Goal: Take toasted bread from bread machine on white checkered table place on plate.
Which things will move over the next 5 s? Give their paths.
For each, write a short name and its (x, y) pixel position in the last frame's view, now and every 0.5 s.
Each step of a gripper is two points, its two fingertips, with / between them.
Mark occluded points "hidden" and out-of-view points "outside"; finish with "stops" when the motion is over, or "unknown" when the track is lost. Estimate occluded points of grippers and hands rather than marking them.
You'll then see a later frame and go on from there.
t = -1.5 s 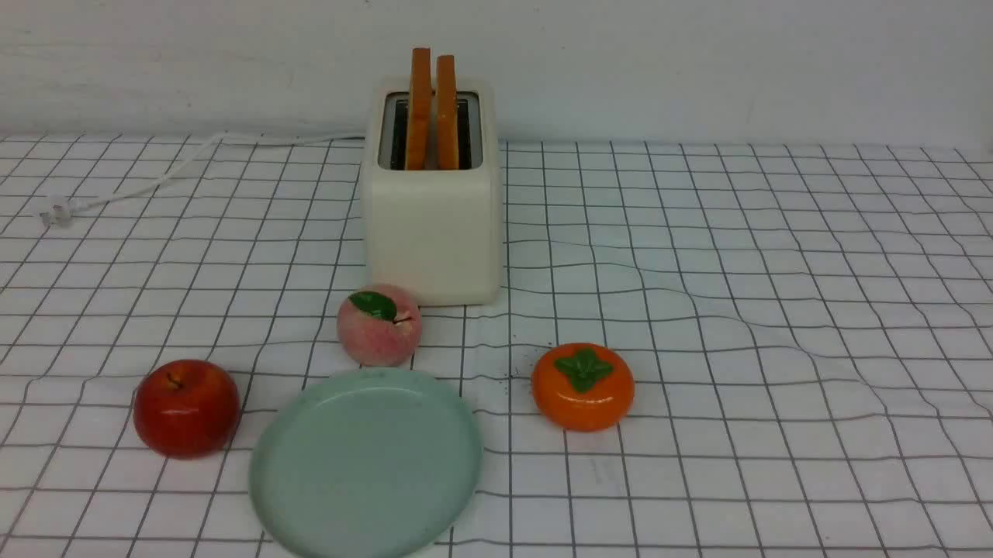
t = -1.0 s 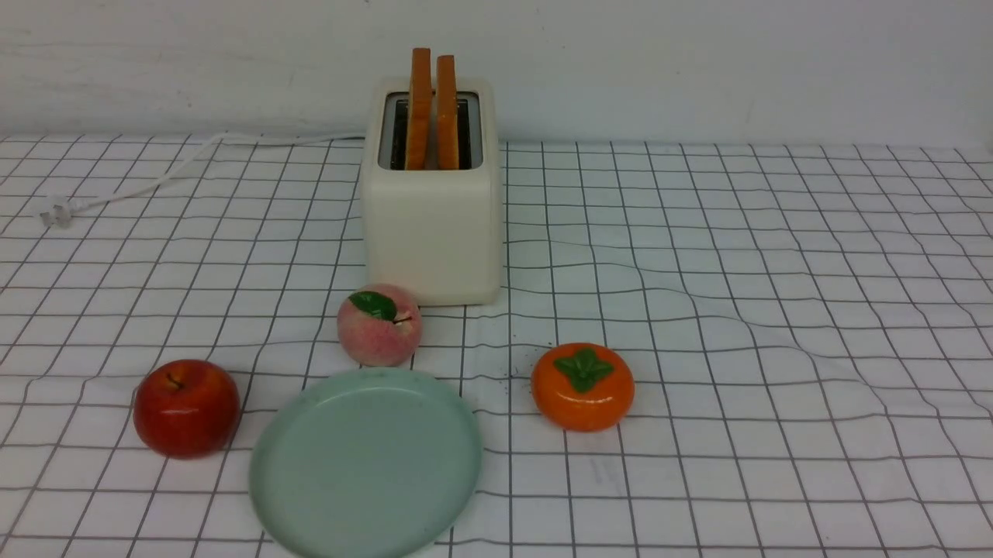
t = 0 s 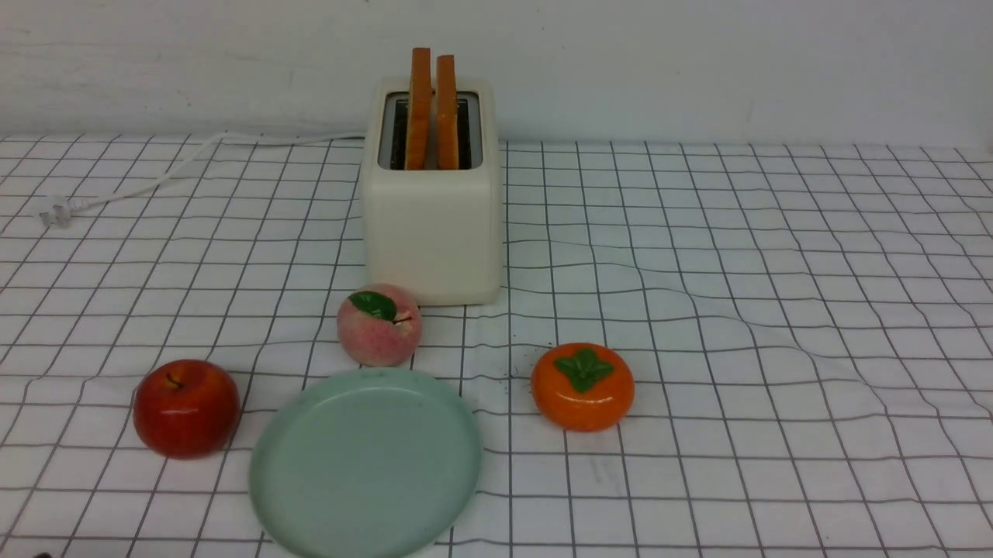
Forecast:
robot's left gripper: outside outside outside (86, 255)/(86, 255) (330, 86)/(330, 86) (401, 102)/(441, 109) (398, 96)/(439, 104) (398, 78)/(427, 84) (412, 77)/(413, 77) (412, 84)/(417, 86) (399, 99)/(437, 106)

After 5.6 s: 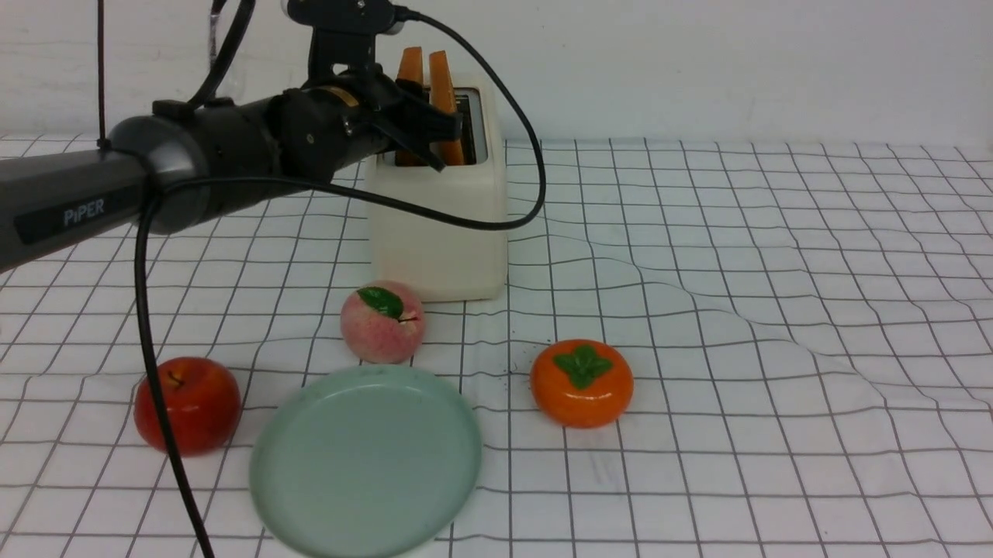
slice of toast: (410, 118) (413, 118) (412, 109) (411, 82) (410, 59) (410, 59) (410, 59) (406, 33) (375, 39) (347, 250) (374, 458)
robot's left gripper: (402, 98)/(428, 102) (409, 98)/(420, 100) (409, 98)/(420, 100) (401, 45)/(412, 46) (396, 21)/(408, 22) (396, 23)/(408, 24) (397, 23)/(408, 25) (393, 7)/(405, 8) outside (310, 244)/(325, 245) (337, 389)/(349, 387)
robot's right gripper: outside outside outside outside outside outside outside outside outside (991, 238)/outside (991, 261)/(991, 259)

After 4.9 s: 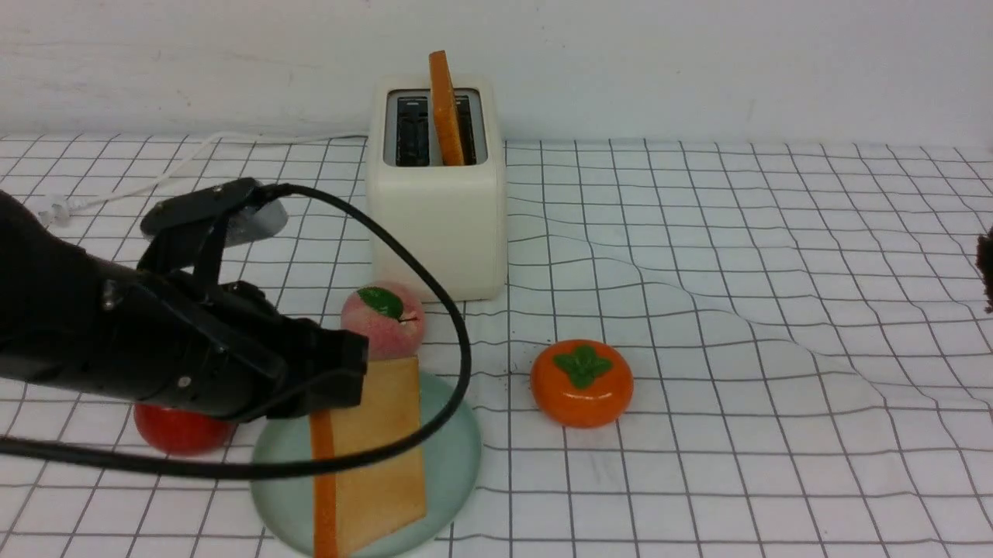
slice of toast: (369, 460) (394, 446) (403, 440) (372, 456) stops
slice of toast: (447, 119) (447, 119) (447, 119) (447, 119) (447, 119) (447, 119) (447, 119) (447, 119) (449, 114) (486, 52) (471, 112)
robot's left gripper: (338, 389)/(350, 388) (354, 386)/(364, 384) (364, 386)/(374, 384) (308, 378)/(374, 372) (183, 146)/(212, 150) (90, 280)/(90, 280) (72, 287)/(72, 287) (74, 283)/(74, 283) (74, 283)/(74, 283) (74, 290)/(74, 290) (119, 405)/(119, 405)
robot's right gripper: (991, 261)/(991, 259) (926, 348)/(928, 347) (891, 456)/(893, 455) (886, 453)/(888, 452) (903, 332)/(905, 331) (604, 225)/(607, 224) (411, 106)/(470, 92) (431, 124)/(472, 112) (444, 106)/(457, 102) outside (572, 208)/(586, 201)

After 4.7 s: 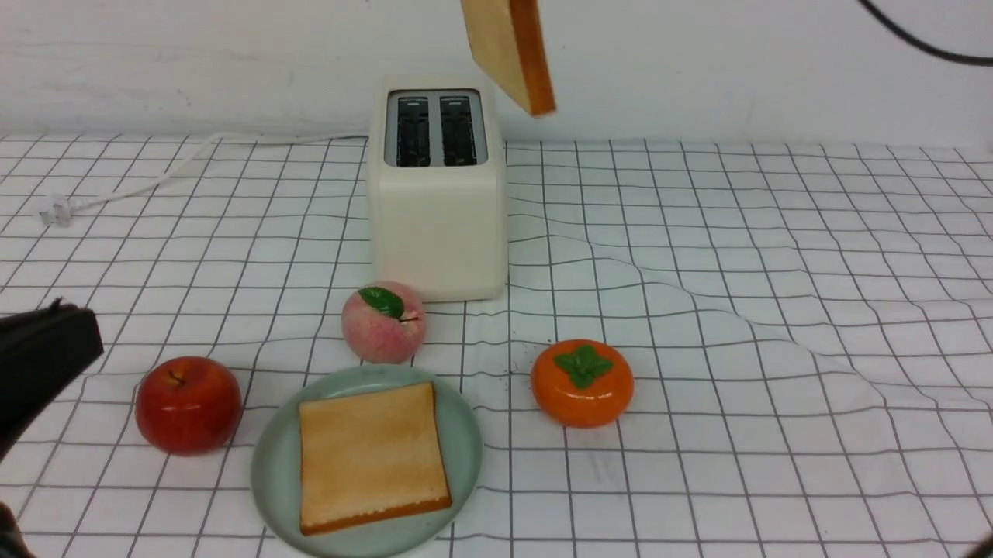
slice of toast: (504, 22) (449, 172) (393, 322) (350, 444) (352, 458) stops
robot's left gripper: (89, 327)/(89, 327) (121, 408)/(121, 408) (122, 411)/(122, 411) (123, 411)/(123, 411) (127, 426)/(127, 426) (32, 479)/(32, 479) (84, 531)/(84, 531) (86, 533)/(86, 533) stops
robot's right gripper: outside (463, 348)/(475, 343) (355, 391)/(365, 393) (405, 383)/(449, 381) (724, 304)/(736, 298) outside outside outside outside outside outside

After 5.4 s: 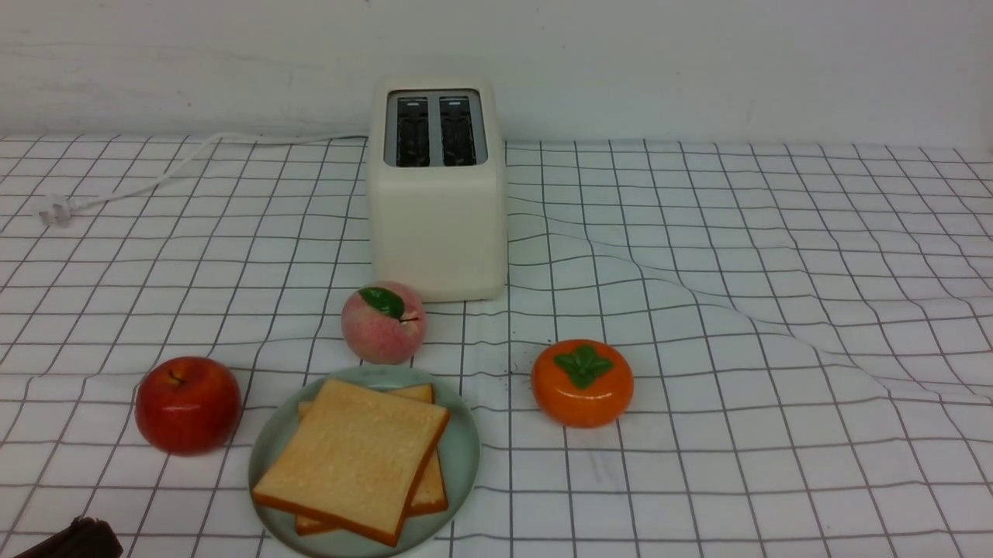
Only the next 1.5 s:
robot's left gripper: (96, 541)/(100, 542) (1, 500)/(2, 500) outside outside

